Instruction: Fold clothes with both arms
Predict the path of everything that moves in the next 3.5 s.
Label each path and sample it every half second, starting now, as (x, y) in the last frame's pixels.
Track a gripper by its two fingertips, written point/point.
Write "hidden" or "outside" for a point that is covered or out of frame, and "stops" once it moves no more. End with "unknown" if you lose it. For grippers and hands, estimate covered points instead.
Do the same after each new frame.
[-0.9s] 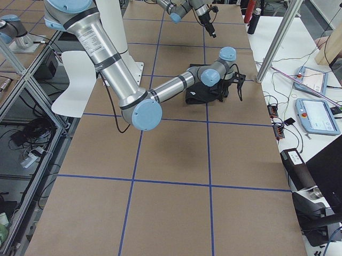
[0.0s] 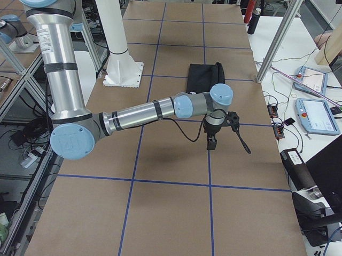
robot's left gripper: outside/(192, 3) outside outside outside stops
robot's right gripper: (207, 131)/(210, 147) (201, 139)/(204, 156) (202, 139)/(204, 155) (201, 139)/(204, 155) (201, 137)/(204, 153) (201, 138)/(203, 154) stops

